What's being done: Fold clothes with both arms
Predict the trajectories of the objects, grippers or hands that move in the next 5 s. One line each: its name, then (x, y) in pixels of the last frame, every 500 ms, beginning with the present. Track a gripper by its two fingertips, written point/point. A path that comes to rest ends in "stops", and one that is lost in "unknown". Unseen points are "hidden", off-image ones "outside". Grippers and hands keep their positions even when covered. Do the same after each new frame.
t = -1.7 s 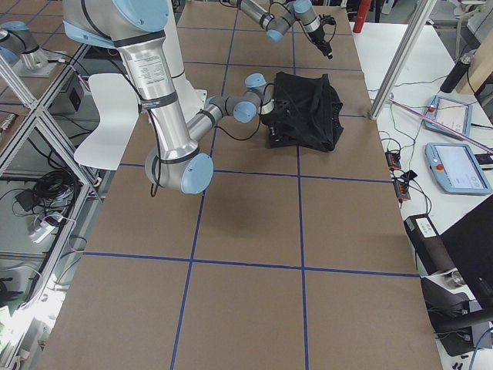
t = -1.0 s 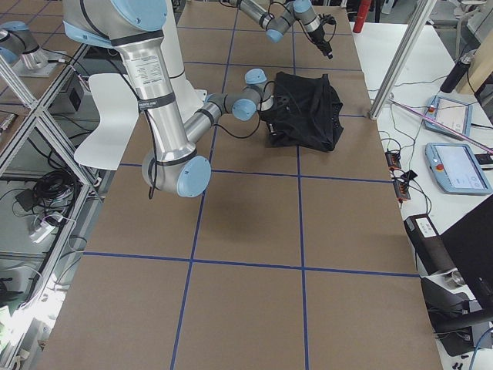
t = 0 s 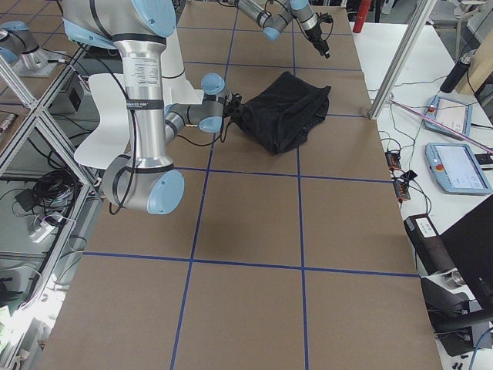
black garment: (283, 113) (260, 116) (251, 116) (252, 116) (252, 116) (252, 116) (254, 115) (257, 114) (274, 108) (291, 102) (299, 99)
robot's left gripper: (323, 55)/(327, 58) (307, 60)/(311, 62) (275, 67)/(280, 70) (256, 73)/(260, 78) (259, 77)/(263, 82) (263, 78)/(267, 82) (267, 80)/(270, 84) (280, 75)/(280, 75) (318, 65)/(318, 66) (345, 66)/(346, 67) (330, 54)/(334, 59)
robot's right gripper: (234, 112)/(234, 112) (199, 112)/(199, 112) (196, 108)/(186, 115) (230, 107)/(215, 119) (259, 100)/(246, 113) (264, 101)/(251, 113) (266, 103)/(253, 115) (268, 105)/(255, 117) (268, 106)/(255, 118) (268, 103)/(256, 116) (263, 98)/(254, 111)

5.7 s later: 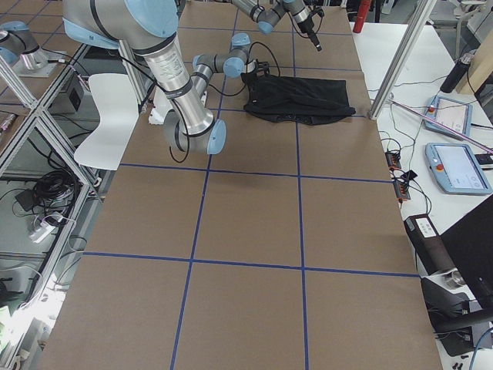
black garment: (299, 99) (299, 99) (299, 99) (299, 100) (298, 100) (295, 101) (285, 105) (281, 107) stops
robot's right gripper: (253, 95)/(255, 105) (255, 99)/(258, 104) (250, 101)/(254, 106) (250, 105)/(251, 107) (251, 107)/(251, 107) (242, 117)/(242, 117) (226, 120)/(226, 121) (230, 112)/(228, 121) (239, 115)/(232, 124) (242, 116)/(235, 124) (244, 118)/(236, 126)

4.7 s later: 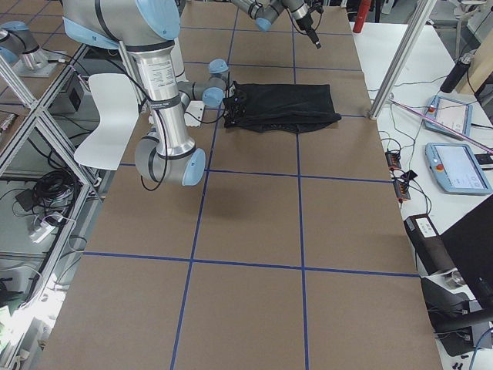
black garment: (281, 107) (281, 107) (281, 107) (282, 107) (282, 107) (280, 108) (277, 109) (274, 110) stops
robot's left gripper: (315, 43)/(319, 48) (314, 43)/(318, 48) (314, 42)/(318, 47) (314, 42)/(318, 47) (313, 41)/(317, 46) (312, 42)/(317, 46) (284, 51)/(290, 51) (240, 74)/(248, 74) (220, 84)/(227, 85) (215, 88)/(221, 89) (216, 89)/(218, 90)
robot's right gripper: (243, 117)/(236, 125) (244, 118)/(237, 126) (245, 118)/(238, 126) (244, 118)/(239, 124) (242, 120)/(241, 121) (240, 115)/(239, 116) (235, 116)/(234, 117) (230, 119)/(229, 119) stops

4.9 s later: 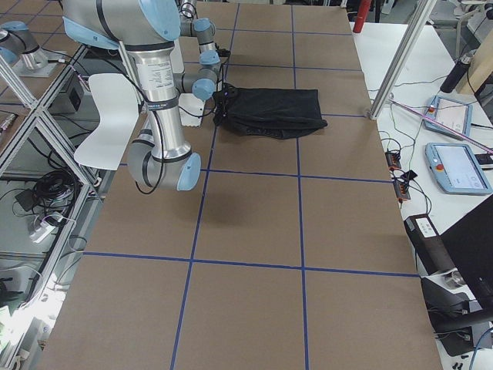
black garment: (270, 112) (269, 111) (266, 111) (266, 110) (275, 110) (285, 110) (289, 111) (292, 113) stops
robot's left gripper: (216, 89)/(219, 90) (216, 88)/(216, 88) (215, 80)/(215, 80) (215, 69)/(215, 69) (247, 62)/(248, 62) (280, 70)/(280, 70) (311, 70)/(314, 70) (315, 65)/(323, 66) (314, 63)/(322, 63) (317, 56)/(325, 55) (316, 54)/(324, 54)
robot's right gripper: (227, 118)/(226, 118) (227, 118)/(226, 119) (224, 118)/(223, 119) (225, 113)/(225, 113) (255, 107)/(254, 107) (286, 108)/(286, 108) (319, 118)/(316, 122) (334, 104)/(327, 115) (310, 96)/(303, 108) (287, 115)/(286, 116) (308, 118)/(308, 118)

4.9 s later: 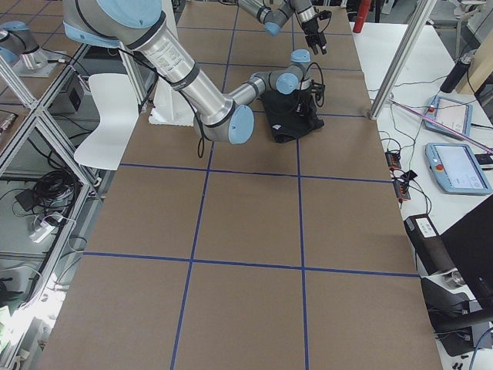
robot's left gripper: (317, 55)/(324, 55) (316, 54)/(323, 54) (313, 50)/(319, 50) (301, 39)/(301, 43) (293, 21)/(289, 26) (286, 4)/(280, 11) (282, 1)/(276, 7) outside/(275, 5) outside/(279, 1) outside outside
robot's right gripper: (301, 118)/(301, 118) (324, 126)/(324, 126) (337, 122)/(337, 122) (332, 136)/(332, 136) (292, 162)/(292, 162) (265, 189)/(265, 192) (253, 196)/(252, 215) (245, 212)/(246, 236) (247, 216)/(249, 241) (253, 218)/(256, 243) (256, 217)/(258, 241)

